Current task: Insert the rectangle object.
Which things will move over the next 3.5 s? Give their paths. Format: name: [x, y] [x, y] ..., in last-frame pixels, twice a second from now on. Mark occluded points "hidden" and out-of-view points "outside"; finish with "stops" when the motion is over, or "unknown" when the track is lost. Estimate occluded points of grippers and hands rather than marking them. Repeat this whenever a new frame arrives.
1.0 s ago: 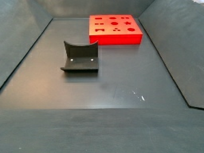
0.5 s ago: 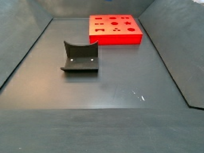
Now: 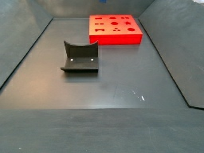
blue rectangular peg: [103, 1] [99, 5] [97, 7] [97, 8] stops

